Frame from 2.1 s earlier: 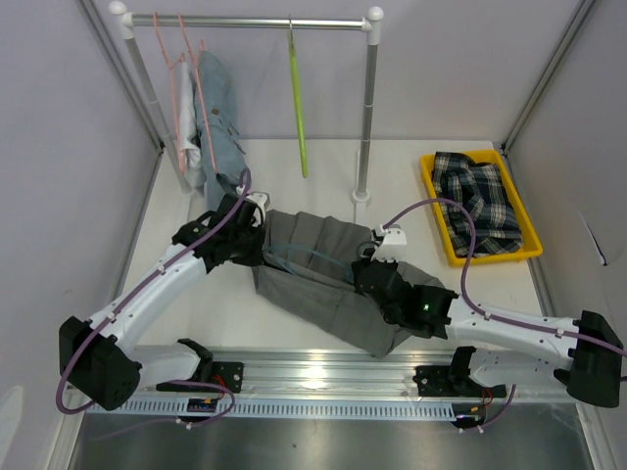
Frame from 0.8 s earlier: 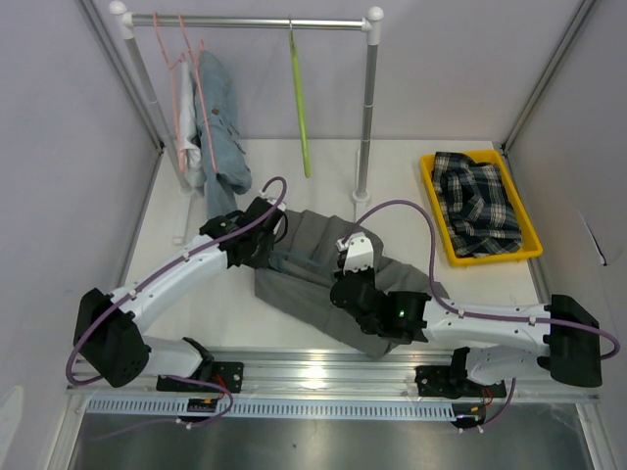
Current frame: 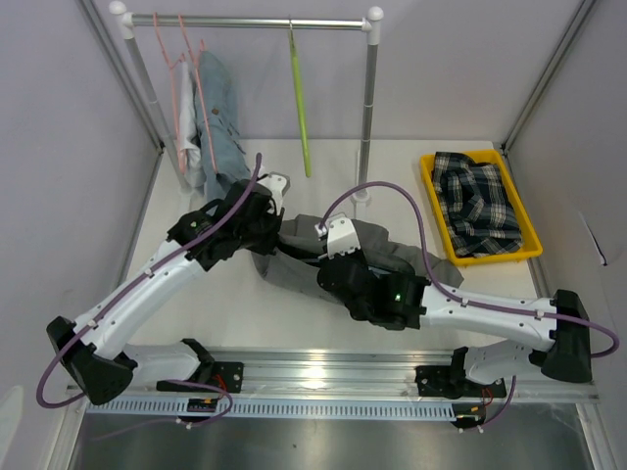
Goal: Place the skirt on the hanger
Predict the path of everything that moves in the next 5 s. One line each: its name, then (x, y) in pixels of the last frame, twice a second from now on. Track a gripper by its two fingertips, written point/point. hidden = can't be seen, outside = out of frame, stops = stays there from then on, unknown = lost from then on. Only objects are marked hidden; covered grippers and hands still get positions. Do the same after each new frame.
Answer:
grey pleated skirt: (350, 262) (333, 258) (323, 259) (321, 268) (327, 278) (327, 285) (322, 291) (305, 291) (271, 267) (246, 215) (251, 170)
blue hanger: (343, 252) (338, 240) (341, 234) (352, 232) (355, 234) (356, 236) (346, 237) (313, 232) (265, 204) (234, 143) (234, 94)
robot's left gripper: (277, 241)/(277, 241) (278, 225)/(279, 225) (259, 215)/(280, 224) (259, 207)/(278, 228) (293, 228)/(304, 252) (300, 250)/(306, 271) (298, 259)/(299, 261) (274, 265)/(276, 267) (230, 254)/(233, 256) (226, 189)/(229, 189) (223, 133)/(227, 133)
robot's right gripper: (338, 253)/(341, 252) (335, 227)/(338, 226) (332, 222)/(334, 221) (351, 217)/(354, 216) (352, 218)/(355, 217) (352, 220)/(354, 218) (342, 224)/(356, 215) (350, 205)/(391, 195) (376, 192)/(418, 190) (379, 196)/(421, 194) (385, 198)/(427, 196)

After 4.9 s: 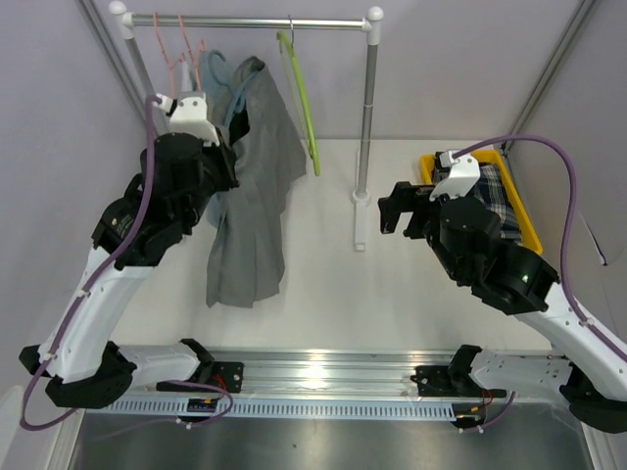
grey pleated skirt: (252, 181) (249, 142) (252, 139) (251, 142) (250, 143) (252, 144) (252, 144) (250, 142) stops
blue hanger: (235, 106) (230, 66) (237, 67) (244, 75) (242, 79) stops
dark plaid skirt: (476, 206) (476, 206) (476, 206) (476, 206) (476, 206) (476, 206) (476, 206) (469, 200) (453, 188) (437, 177) (419, 185)
robot's left gripper: (228, 153)/(231, 152) (227, 112)/(231, 111) (231, 99)/(234, 99) (235, 110)/(250, 110) (210, 99)/(241, 99) (210, 158)/(240, 163) (255, 227)/(275, 235) (262, 237)/(281, 245) (275, 236)/(293, 244) (309, 243)/(325, 256) (329, 230)/(349, 237)
robot's right gripper: (382, 199)/(424, 196) (390, 197)/(432, 196) (390, 199)/(432, 197) (390, 204)/(431, 202) (377, 205)/(416, 205) (451, 192)/(481, 210) (457, 206)/(482, 221) (478, 203)/(478, 203) (506, 109)/(506, 110) (465, 93)/(465, 93) (440, 107)/(440, 107)

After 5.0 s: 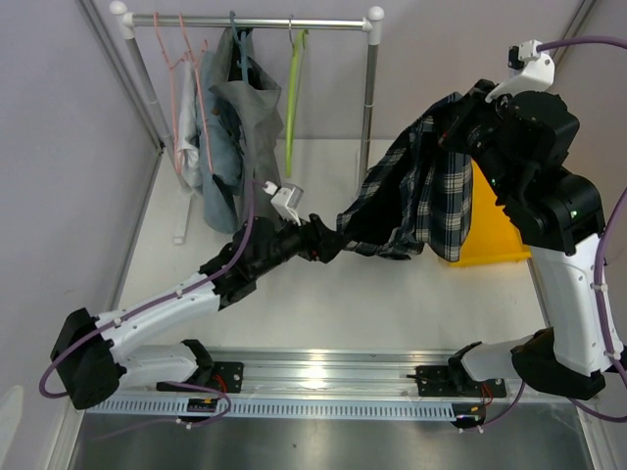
dark plaid skirt: (419, 184) (412, 201) (385, 223) (357, 263) (345, 275) (343, 274) (338, 275) stops
robot's left gripper: (329, 230)/(350, 237) (345, 230)/(345, 230) (293, 195)/(293, 195) (287, 240)/(287, 240) (281, 293)/(281, 293) (285, 284)/(285, 284) (286, 273)/(303, 276) (280, 241)/(300, 248) (290, 95)/(324, 92) (282, 93)/(316, 88) (283, 93)/(307, 90)
robot's right gripper: (440, 107)/(440, 107) (442, 123)/(443, 123) (461, 158)/(461, 158) (429, 239)/(429, 239) (407, 288)/(417, 292) (410, 283)/(410, 283) (404, 277)/(406, 278) (403, 274)/(404, 275) stops

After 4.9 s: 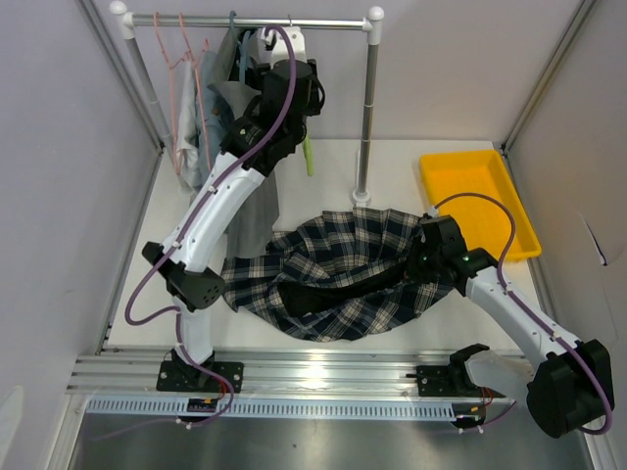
green hanger: (299, 99) (295, 99) (290, 96) (284, 88) (287, 129) (282, 219) (295, 280) (299, 276) (307, 273) (313, 272) (318, 274)
robot's left gripper: (282, 92)/(306, 90) (291, 90)/(300, 90) (290, 83)/(293, 83) (280, 73)/(282, 73) (286, 114)/(289, 115) (263, 213)/(264, 214) (279, 280)/(280, 282) (285, 272)/(287, 274) (295, 268)/(296, 270) (302, 266)/(304, 268) (304, 269)/(305, 271)
robot's right gripper: (400, 274)/(401, 274) (400, 274)/(400, 275) (399, 274)/(400, 274) (398, 274)/(399, 274) (398, 274)/(399, 274) (399, 277)/(400, 277) (399, 271)/(400, 271) (399, 271)/(400, 271) (399, 267)/(400, 267) (405, 261)/(406, 261) (396, 253)/(397, 253)

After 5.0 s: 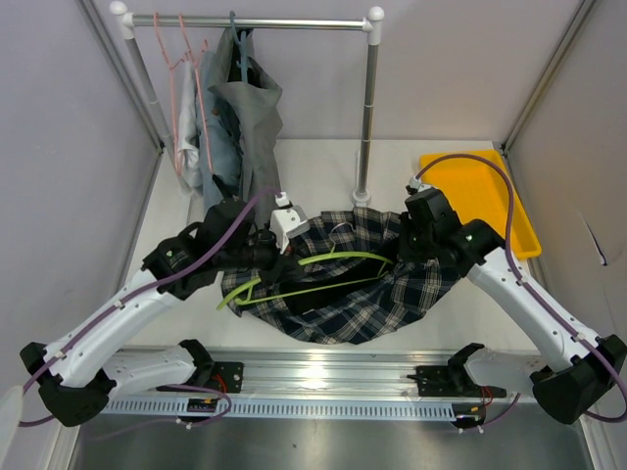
dark plaid skirt: (339, 276) (339, 276) (339, 276) (340, 276) (342, 275) (343, 275) (344, 275) (345, 275) (348, 275) stops
green hanger: (317, 274) (328, 271) (337, 267) (341, 268) (344, 269) (347, 269) (349, 270) (354, 271) (363, 267) (370, 264) (374, 263)
robot's left gripper: (303, 269)/(304, 271) (318, 265)/(319, 267) (325, 262)/(326, 264) (329, 264)/(330, 266) (330, 265)/(331, 266) (331, 266)/(332, 267) (331, 266)/(332, 268) (282, 241)/(299, 249) (261, 288)/(277, 291) (274, 301)/(288, 304) (281, 305)/(295, 308)
robot's right gripper: (397, 252)/(398, 252) (393, 254)/(394, 254) (384, 260)/(405, 260) (374, 256)/(394, 254) (349, 249)/(369, 245) (348, 241)/(363, 240) (355, 244)/(355, 244) (361, 247)/(361, 247) (372, 239)/(372, 239) (378, 238)/(378, 238) (381, 238)/(381, 238)

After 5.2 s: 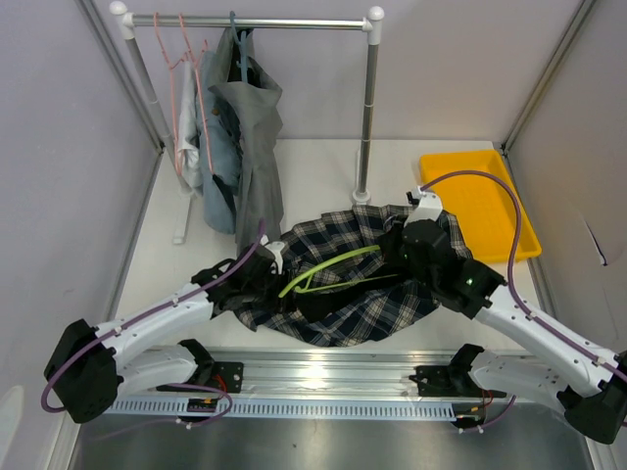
dark plaid skirt: (353, 276) (354, 275) (351, 274) (349, 272) (346, 268) (339, 263) (335, 260) (335, 257) (333, 254) (329, 253) (319, 261)
green hanger: (374, 263) (379, 264) (380, 264) (378, 258) (371, 249) (361, 238) (356, 237) (354, 232) (350, 226) (352, 220) (357, 214)
robot's left gripper: (282, 306)/(295, 308) (291, 301)/(291, 301) (288, 284)/(288, 284) (281, 283)/(281, 283) (273, 273)/(273, 273) (265, 257)/(265, 257) (259, 239)/(259, 239) (271, 243)/(271, 243) (266, 244)/(276, 245) (253, 216)/(269, 225) (262, 208)/(277, 230)
robot's right gripper: (382, 237)/(382, 237) (385, 239)/(385, 239) (387, 241)/(387, 241) (387, 236)/(387, 236) (378, 225)/(378, 225) (365, 213)/(365, 213) (364, 211)/(364, 211) (351, 209)/(351, 209) (348, 200)/(348, 200) (349, 194)/(349, 194) (356, 186)/(356, 186)

